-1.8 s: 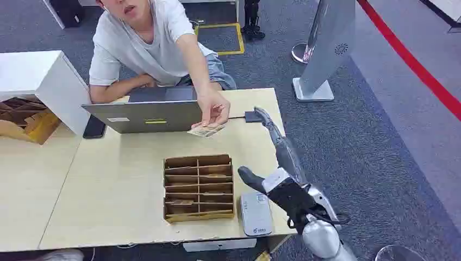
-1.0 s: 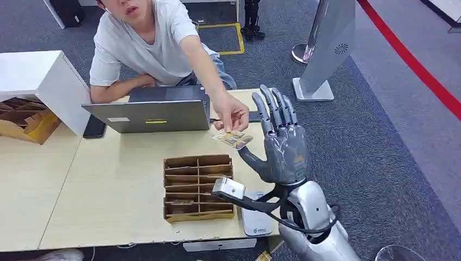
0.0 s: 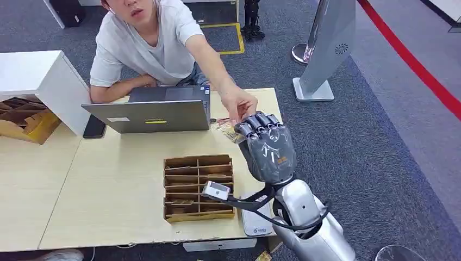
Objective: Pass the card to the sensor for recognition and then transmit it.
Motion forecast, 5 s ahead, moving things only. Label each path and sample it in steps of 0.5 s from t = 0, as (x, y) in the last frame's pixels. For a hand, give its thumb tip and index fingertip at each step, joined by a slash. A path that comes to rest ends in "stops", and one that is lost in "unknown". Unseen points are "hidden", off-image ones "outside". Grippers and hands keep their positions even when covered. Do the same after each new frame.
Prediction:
yellow patterned card: (232, 130) (231, 130) (223, 142) (204, 185) (211, 200) (218, 215) (230, 213) (239, 211) (246, 208) (251, 204) (255, 202)
grey robot hand: (240, 141)/(236, 128) (238, 136)/(235, 128) (230, 144)/(225, 138) (214, 186)/(212, 174) (220, 201)/(221, 188) (225, 217)/(230, 201) (237, 214)/(241, 196) (246, 212)/(249, 196) (252, 210)/(255, 194) (257, 205)/(261, 191) (260, 203)/(265, 189)
human hand on the right: (235, 123)/(243, 120) (215, 81)/(226, 95) (153, 39)/(143, 35) (176, 37)/(171, 43) (184, 37)/(179, 44) (192, 38)/(188, 45) (188, 32)/(184, 34) (184, 30)/(179, 31) (178, 31)/(173, 36) (184, 35)/(180, 44) (200, 64)/(207, 72)

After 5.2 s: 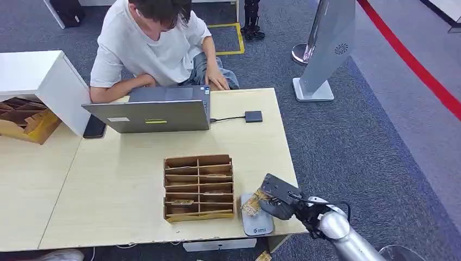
yellow patterned card: (256, 202) (264, 203) (265, 203) (264, 203) (263, 202) (260, 184) (257, 162) (254, 139) (247, 125) (236, 115) (226, 121)
grey robot hand: (261, 203)/(266, 189) (269, 201)/(273, 189) (271, 199)/(274, 188) (271, 199)/(274, 188) (270, 198)/(273, 187) (267, 182)/(270, 170) (265, 162)/(268, 150) (262, 143)/(266, 130) (256, 130)/(257, 119) (245, 121)/(246, 111) (233, 127)/(230, 118)
human hand on the right: (207, 83)/(221, 89) (211, 88)/(219, 92) (211, 88)/(219, 92) (211, 88)/(219, 92) (211, 88)/(219, 92) (211, 71)/(214, 83) (210, 50)/(207, 72) (210, 29)/(201, 61) (234, 65)/(225, 99) (254, 97)/(241, 123) (230, 115)/(227, 128)

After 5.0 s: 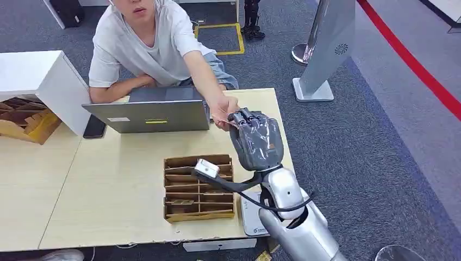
yellow patterned card: (226, 121) (219, 113) (198, 92) (177, 70) hidden (171, 76) (177, 76) (180, 76) (187, 77) (177, 78) (177, 77)
grey robot hand: (233, 127)/(230, 118) (220, 147)/(226, 97) (211, 150)/(223, 97) (202, 152)/(220, 98) (197, 168)/(212, 112) (201, 177)/(200, 127) (203, 190)/(194, 143) (206, 190)/(197, 149) (209, 184)/(204, 158) (214, 184)/(210, 158) (217, 182)/(214, 160)
human hand on the right: (230, 115)/(227, 128) (225, 108)/(219, 116) (202, 88)/(199, 97) (180, 67)/(179, 78) (172, 70)/(172, 82) (171, 71)/(174, 81) (176, 72)/(179, 81) (184, 73)/(187, 82) (188, 72)/(191, 82) (177, 72)/(179, 82) (180, 71)/(181, 81)
human hand on the left: (153, 80)/(151, 87) (154, 80)/(151, 87) (163, 77)/(164, 84) (172, 74)/(177, 81) (175, 74)/(172, 81) (172, 72)/(175, 82) stops

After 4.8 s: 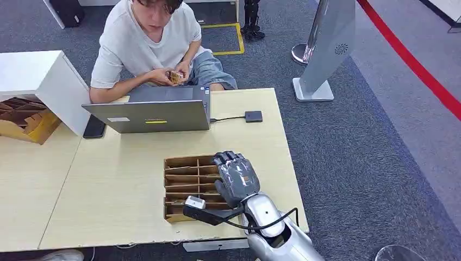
yellow patterned card: (176, 77) (180, 77) (183, 76) (179, 77) (177, 77) (190, 75) (185, 71) hidden hidden hidden hidden
thin printed card: (215, 176) (215, 176) (215, 176) (215, 176) (217, 176) (217, 175) (215, 170) (213, 163) (208, 153) (201, 139) (195, 126)
grey robot hand: (217, 182)/(214, 159) (218, 182)/(214, 160) (218, 181)/(215, 161) (218, 182)/(215, 162) (219, 179)/(216, 168) (218, 178)/(216, 170) (216, 173)/(214, 165) (213, 167)/(211, 159) (208, 156)/(206, 148) (203, 142)/(200, 133) (197, 128)/(193, 118)
human hand on the right: (178, 71)/(179, 81) (183, 71)/(184, 81) (187, 70)/(188, 81) (182, 70)/(184, 81) (176, 71)/(178, 81) (189, 71)/(191, 81) (185, 69)/(185, 79) (175, 69)/(173, 79) (173, 75)/(173, 86) (173, 84)/(175, 97) (173, 93)/(178, 108)
human hand on the left: (171, 71)/(174, 84) (173, 71)/(174, 83) (173, 71)/(174, 83) (172, 70)/(174, 83) (172, 69)/(175, 82) (169, 66)/(174, 80) (169, 65)/(174, 80) (171, 68)/(174, 81) (170, 71)/(171, 82) (166, 74)/(167, 83) (162, 76)/(164, 84)

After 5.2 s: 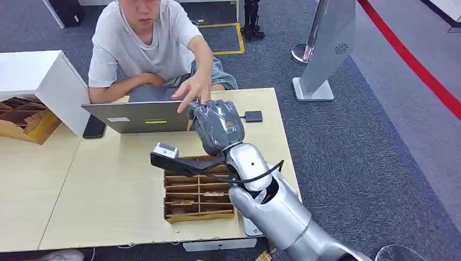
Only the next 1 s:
grey robot hand: (195, 122)/(191, 112) (198, 121)/(194, 109) (189, 138)/(189, 84)
human hand on the right: (173, 97)/(179, 112) (189, 103)/(200, 100) (217, 64)/(217, 71)

